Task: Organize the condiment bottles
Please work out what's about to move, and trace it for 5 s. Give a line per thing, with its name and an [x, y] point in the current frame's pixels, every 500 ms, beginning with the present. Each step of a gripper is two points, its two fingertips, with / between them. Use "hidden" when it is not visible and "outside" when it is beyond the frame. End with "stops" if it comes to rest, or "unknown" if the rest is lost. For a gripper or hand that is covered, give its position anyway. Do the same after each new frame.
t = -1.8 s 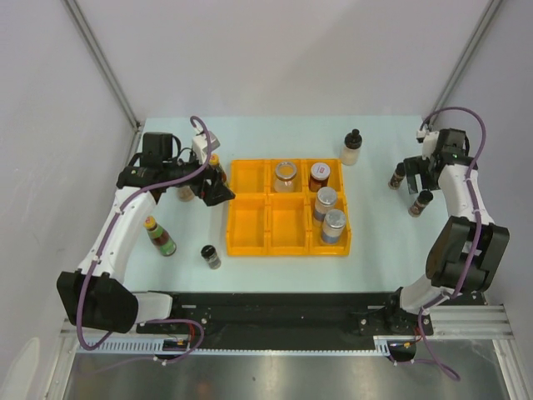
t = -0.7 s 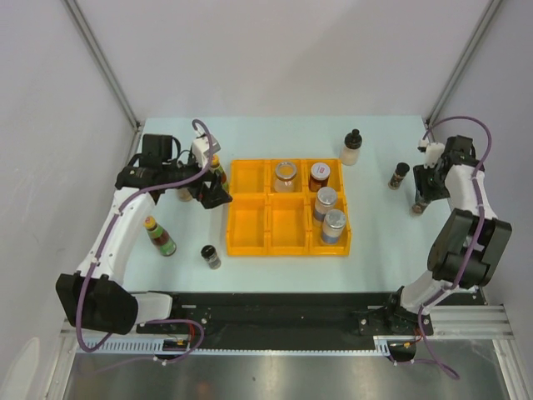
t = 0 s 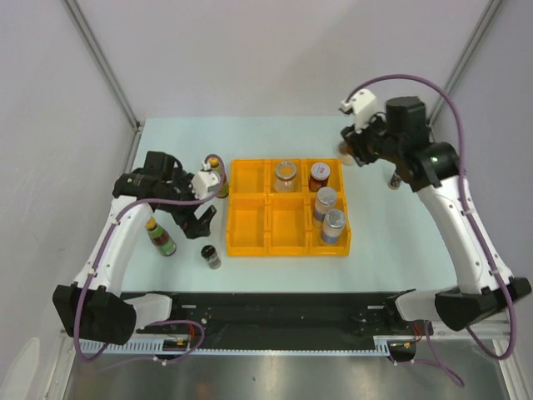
brown spice jar with black cap: [351, 148] [297, 151] [268, 154] [260, 165] [255, 169] [251, 173] [246, 180] stops
small spice shaker with black cap: [211, 257] [211, 257] [211, 257] [211, 257] [213, 242] [218, 225] [228, 209] [229, 204] [226, 203] stops
robot's left gripper: [196, 211]/[209, 233] [198, 238]/[207, 261] [204, 241]/[213, 265] [211, 247]/[215, 256] [211, 225]/[215, 236] [213, 221]/[217, 232] [225, 200]/[229, 211] [225, 193]/[231, 204] [220, 197]/[226, 209] stops
robot's right gripper: [349, 148]/[361, 137] [287, 153]/[295, 143] [263, 155]/[270, 146] [257, 169]/[264, 160] [253, 172]/[260, 164] [250, 174]/[265, 155] [264, 155]/[282, 136] [252, 163]/[268, 146] [240, 188]/[254, 176] [237, 194]/[250, 183] [237, 188]/[252, 179]

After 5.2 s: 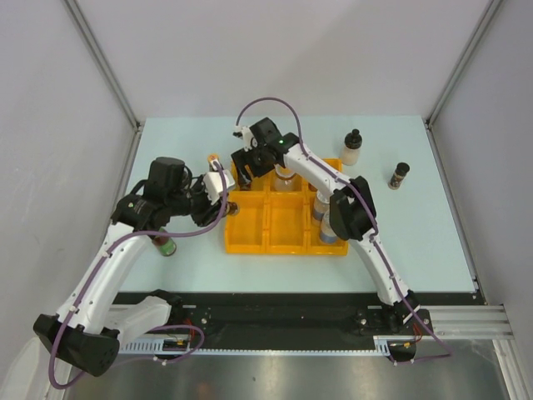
small spice shaker with black cap: [227, 208] [227, 208] [227, 211] [227, 211] [228, 211] [229, 211] [230, 212] [230, 213] [228, 210] [214, 185] [197, 156]
robot's left gripper: [221, 202]/[226, 213] [221, 201]/[227, 213] [221, 205]/[227, 216] [222, 205]/[227, 216] [222, 204]/[228, 215] [223, 204]/[228, 215] [224, 205]/[229, 216] [224, 207]/[229, 218] [224, 209]/[229, 219] [208, 172]/[218, 182] [190, 154]/[203, 162]
robot's right gripper: [240, 184]/[255, 176] [240, 185]/[255, 175] [238, 190]/[249, 182] [246, 185]/[249, 182] [253, 183]/[255, 182] [253, 175]/[256, 171] [241, 185]/[259, 171] [238, 189]/[255, 176] [239, 188]/[255, 176] stops

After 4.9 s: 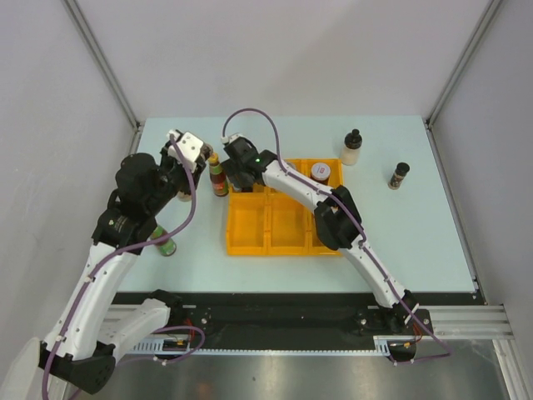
brown spice jar with black cap: [247, 181] [246, 181] [247, 181] [253, 173] [268, 149] [291, 124] [303, 123] [306, 130] [307, 130] [309, 131] [312, 149]
small spice shaker with black cap: [198, 157] [194, 156] [195, 157] [201, 162] [214, 167] [235, 168] [250, 167] stops
robot's left gripper: [192, 155]/[204, 163] [187, 154]/[200, 162] [189, 156]/[201, 164] [195, 162]/[207, 170] [211, 166]/[221, 175] [233, 163]/[241, 170] [249, 167]/[256, 174] [254, 161]/[260, 168] [252, 157]/[263, 170] [249, 156]/[263, 171] [244, 122]/[263, 140]
robot's right gripper: [240, 185]/[257, 176] [240, 188]/[253, 183] [244, 187]/[251, 184] [252, 178]/[260, 174] [264, 145]/[273, 141] [287, 116]/[296, 114] [299, 126]/[308, 123] [301, 131]/[310, 128] [301, 131]/[311, 128] [304, 130]/[313, 127] [313, 153]/[321, 148]

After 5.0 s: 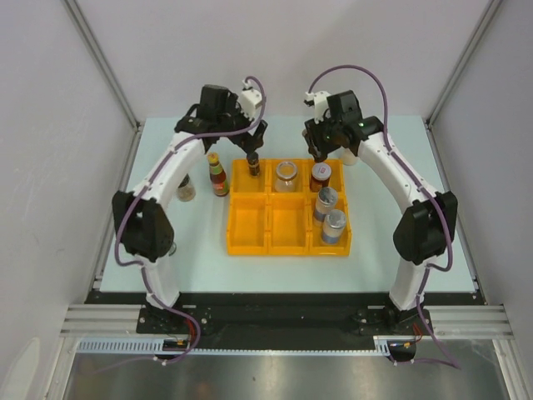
brown spice jar with black cap: [314, 147] [296, 171] [292, 178] [287, 180] [283, 181] [281, 181] [281, 181] [280, 178] [284, 172] [288, 156] [287, 149]
robot's left gripper: [244, 126]/[263, 144] [263, 150]/[274, 164] [266, 158]/[267, 168] [271, 167]/[271, 175] [279, 172]/[278, 179] [279, 174]/[278, 179] [279, 174]/[279, 178] [280, 175]/[279, 179] [276, 167]/[275, 171] [281, 151]/[282, 157] [284, 146]/[284, 151]
robot's right gripper: [312, 150]/[320, 145] [299, 178]/[304, 169] [292, 184]/[297, 175] [282, 187]/[287, 177] [279, 187]/[283, 177] [281, 184]/[286, 175] [282, 183]/[287, 174] [282, 188]/[296, 161] [312, 169]/[312, 154] [298, 176]/[293, 167] [293, 163]/[290, 157]

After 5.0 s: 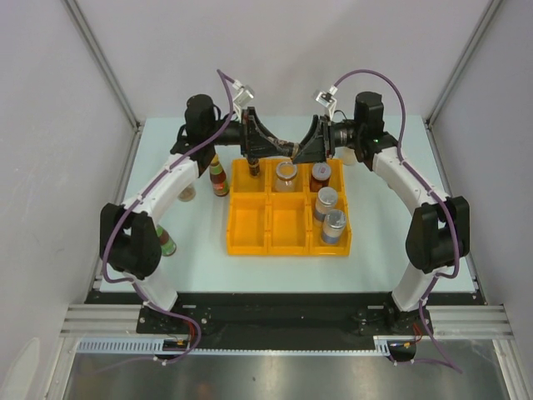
brown spice jar with black cap: [286, 148] [286, 148] [287, 148] [288, 144] [277, 147] [260, 158] [262, 169] [261, 175] [260, 177] stops
robot's left gripper: [284, 146]/[284, 151] [284, 146]/[284, 152] [283, 149]/[284, 156] [281, 152]/[283, 163] [235, 128]/[241, 137] [190, 134]/[205, 141] [176, 162]/[193, 166] [176, 162]/[193, 168] stops
robot's right gripper: [292, 161]/[290, 157] [293, 158]/[291, 154] [293, 155]/[292, 152] [295, 153]/[294, 149] [289, 146]/[291, 140] [261, 171]/[267, 162] [265, 182]/[271, 172] [261, 186]/[266, 176] [256, 190]/[260, 179] [263, 189]/[267, 178] [263, 194]/[269, 174]

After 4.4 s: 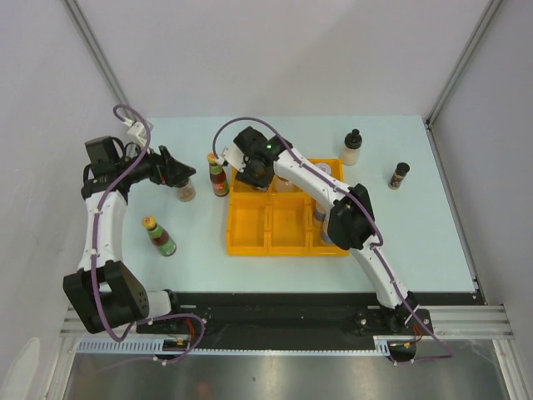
robot's right gripper: [263, 188]/[267, 177] [263, 194]/[269, 176] [263, 193]/[270, 174] [254, 162]/[259, 156] [238, 180]/[245, 175] [241, 187]/[252, 180] [239, 187]/[251, 180] [239, 187]/[253, 182] [237, 189]/[252, 186] [233, 197]/[249, 193] [234, 198]/[247, 195]

